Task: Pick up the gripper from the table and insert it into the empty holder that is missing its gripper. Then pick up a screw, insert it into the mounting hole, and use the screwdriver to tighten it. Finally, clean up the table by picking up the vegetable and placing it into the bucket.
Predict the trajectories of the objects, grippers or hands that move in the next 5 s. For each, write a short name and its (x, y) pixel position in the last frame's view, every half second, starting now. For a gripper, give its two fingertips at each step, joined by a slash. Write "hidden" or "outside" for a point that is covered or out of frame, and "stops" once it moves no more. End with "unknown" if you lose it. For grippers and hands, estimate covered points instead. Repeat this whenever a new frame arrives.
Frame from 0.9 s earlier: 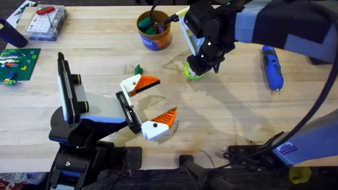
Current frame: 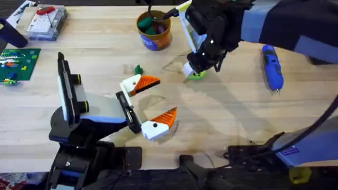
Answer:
right gripper: (191, 68)/(196, 63) (187, 72)/(192, 67) (189, 78)/(193, 72) (188, 78)/(192, 73) (189, 72)/(193, 66) (190, 73)/(194, 68) (191, 72)/(195, 68) (191, 71)/(194, 68) (192, 71)/(194, 68) (191, 65)/(193, 63) (189, 58)/(191, 55)

